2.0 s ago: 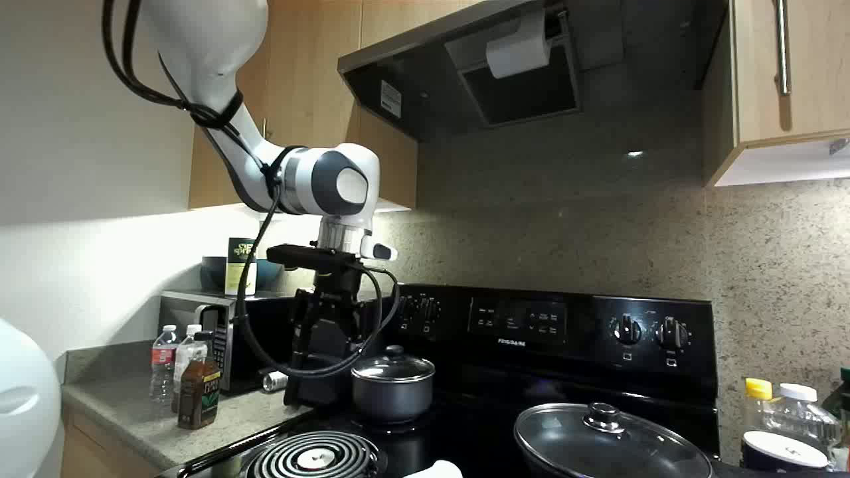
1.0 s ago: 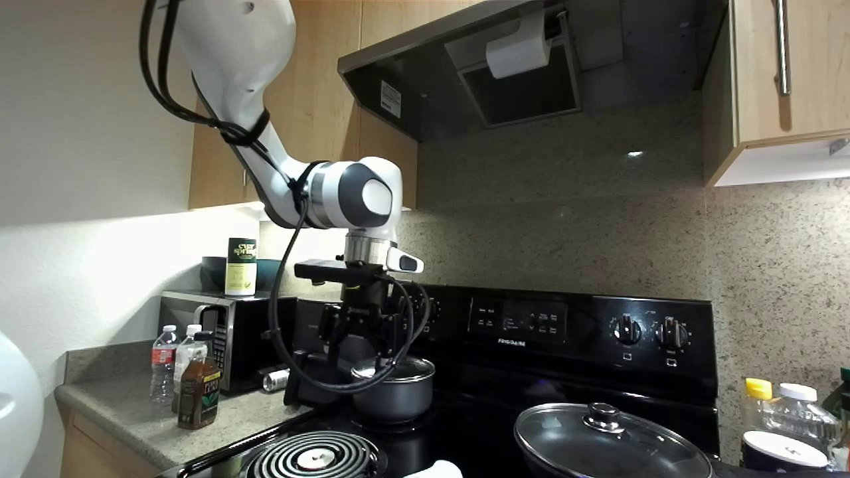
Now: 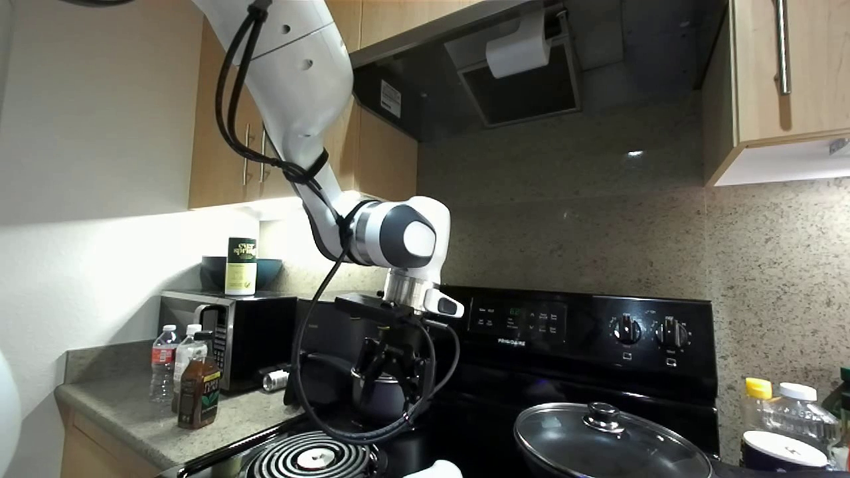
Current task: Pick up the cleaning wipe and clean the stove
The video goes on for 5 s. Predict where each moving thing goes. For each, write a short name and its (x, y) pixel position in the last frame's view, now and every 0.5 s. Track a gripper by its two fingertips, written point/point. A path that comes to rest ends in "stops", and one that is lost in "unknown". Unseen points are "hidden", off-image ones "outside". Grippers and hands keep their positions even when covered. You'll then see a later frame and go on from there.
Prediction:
white cleaning wipe: (433, 474) (433, 474) (433, 474) (424, 471) (385, 454) (382, 446) (363, 430) (342, 424) (320, 422) (325, 419) (337, 420)
gripper: (405, 427)/(368, 407) (435, 453)/(398, 430) outside/(429, 472) outside/(442, 474) (397, 442)/(396, 442) (394, 439)/(393, 439) (368, 420)/(367, 420) (341, 426)/(340, 426) (312, 422)/(311, 422) (322, 421)/(321, 421) (338, 417)/(337, 417)

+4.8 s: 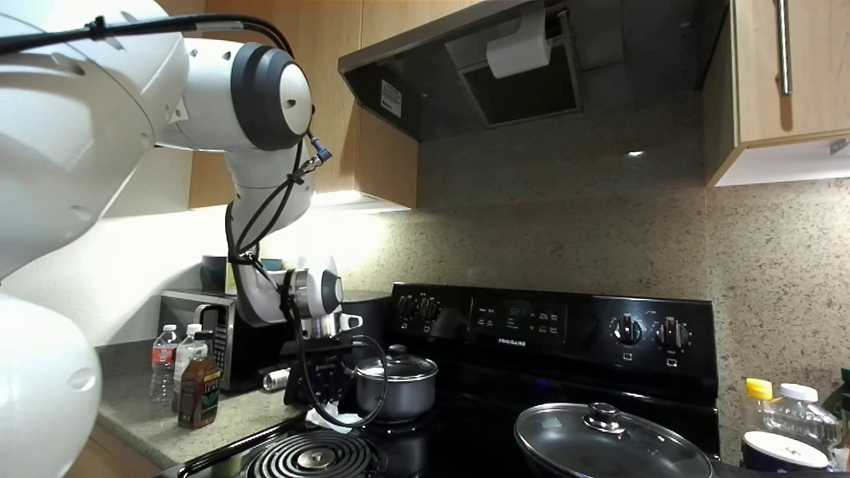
white cleaning wipe: (333, 418) (342, 422) (368, 435) (391, 449) (379, 451) (331, 436) (294, 425) (285, 425) (306, 420) (319, 416) (330, 419)
gripper: (333, 418)/(332, 418) (345, 422)/(344, 422) (376, 435)/(375, 434) (413, 448)/(413, 447) (391, 461)/(391, 460) (349, 450)/(349, 449) (297, 406)/(296, 406) (296, 416)/(295, 416) (317, 423)/(316, 423) (329, 412)/(329, 412) (339, 417)/(339, 418)

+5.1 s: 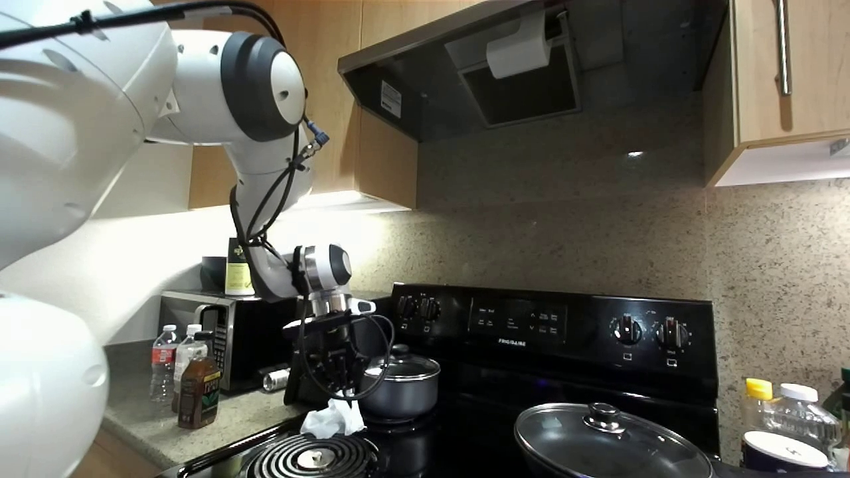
white cleaning wipe: (333, 420) (356, 426) (379, 433) (403, 440) (454, 450) (469, 453) (470, 454) (471, 453) (468, 438) (464, 432) (460, 460)
gripper: (348, 410)/(347, 410) (399, 406)/(398, 406) (423, 434)/(422, 433) (418, 439)/(417, 438) (474, 445)/(473, 445) (492, 471)/(491, 471) (467, 467)/(467, 467) (493, 450)/(492, 450) (487, 425)/(487, 425) (477, 427)/(477, 427) (486, 460)/(486, 460)

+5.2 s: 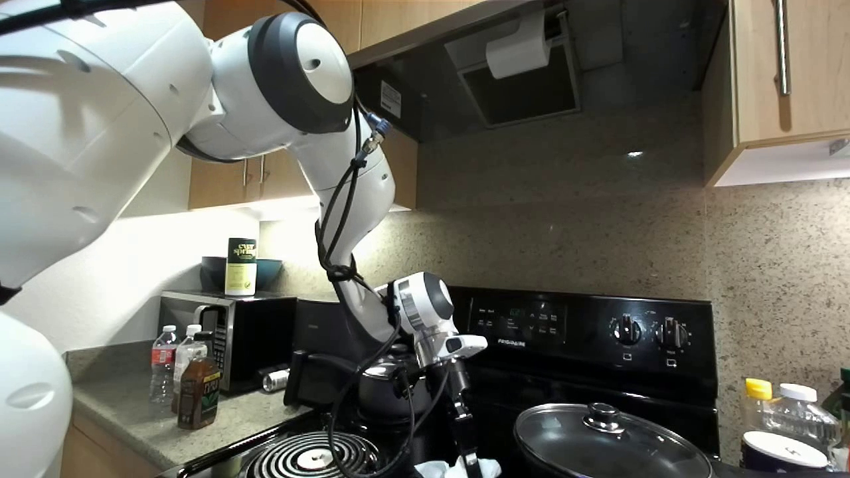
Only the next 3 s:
white cleaning wipe: (458, 471) hidden hidden hidden hidden hidden (433, 477)

